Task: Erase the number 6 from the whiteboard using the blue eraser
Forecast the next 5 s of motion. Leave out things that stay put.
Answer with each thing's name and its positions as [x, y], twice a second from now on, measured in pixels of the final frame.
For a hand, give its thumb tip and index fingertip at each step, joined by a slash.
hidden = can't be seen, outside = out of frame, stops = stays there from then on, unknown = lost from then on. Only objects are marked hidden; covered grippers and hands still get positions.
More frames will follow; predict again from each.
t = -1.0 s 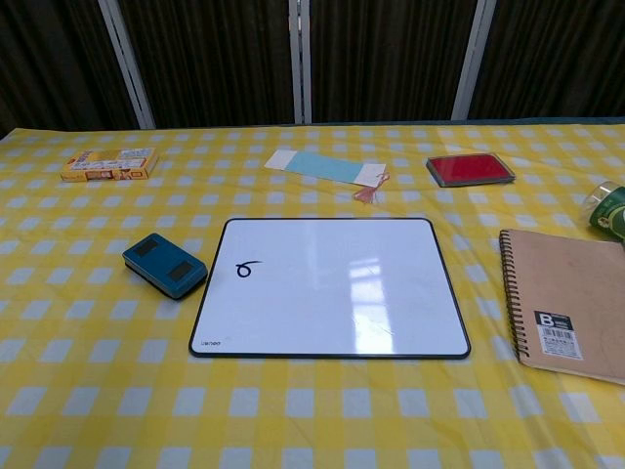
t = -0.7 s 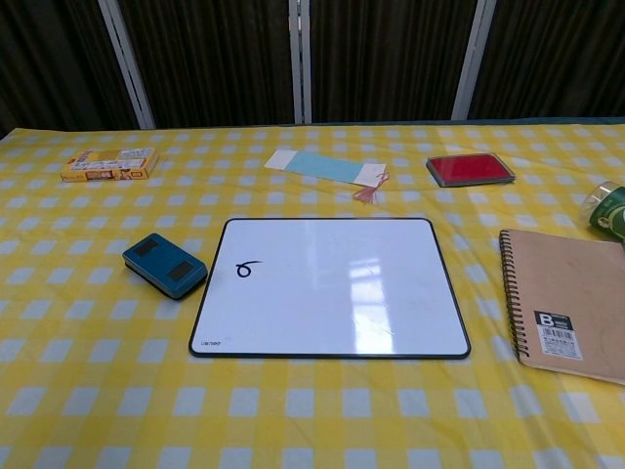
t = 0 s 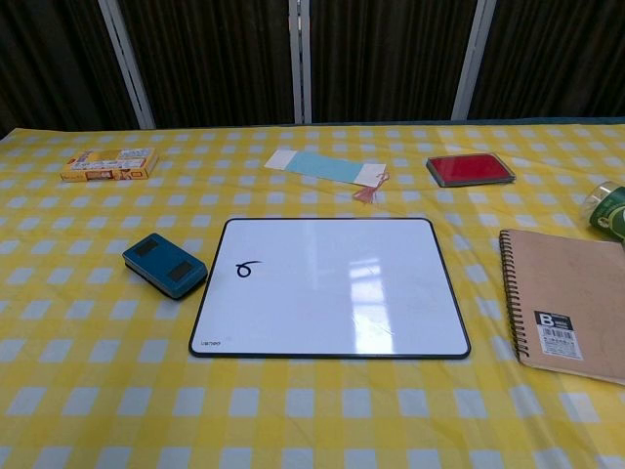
blue eraser: [165, 266] [165, 266] [165, 266] [165, 266] [166, 266] [174, 257] [190, 234] [247, 234] [288, 249] [270, 251] [267, 251]
silver robot hand: outside [0, 227]/[37, 171] [50, 258]/[126, 207] [99, 271]/[168, 226] [133, 280]/[193, 242] [160, 274]/[208, 241] [183, 255]/[218, 216] [246, 256]/[275, 213] [290, 270]/[316, 227] [273, 272]/[298, 230] [272, 271]/[295, 230]

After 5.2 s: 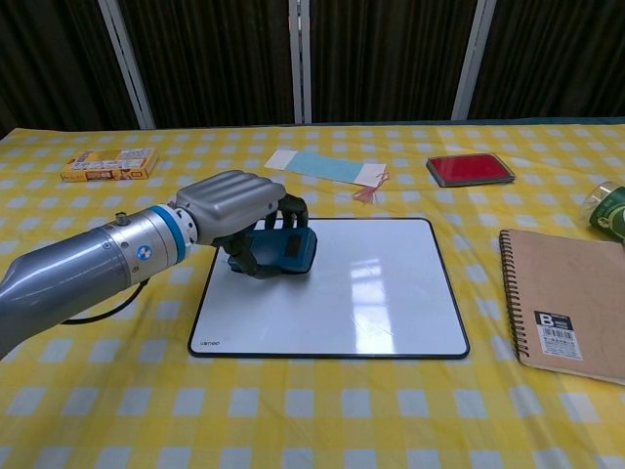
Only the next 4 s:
blue eraser: [273, 251] [304, 254] [266, 246] [272, 251] [287, 254] [276, 235] [192, 225] [170, 245] [184, 256]
silver robot hand: [279, 271]/[302, 230] [311, 275]/[333, 232] [272, 265]/[293, 226] [278, 271]/[300, 230] [293, 275]/[316, 232] [282, 256]/[304, 212] [194, 245]/[218, 203] [148, 264]/[185, 203] [132, 276]/[183, 183]

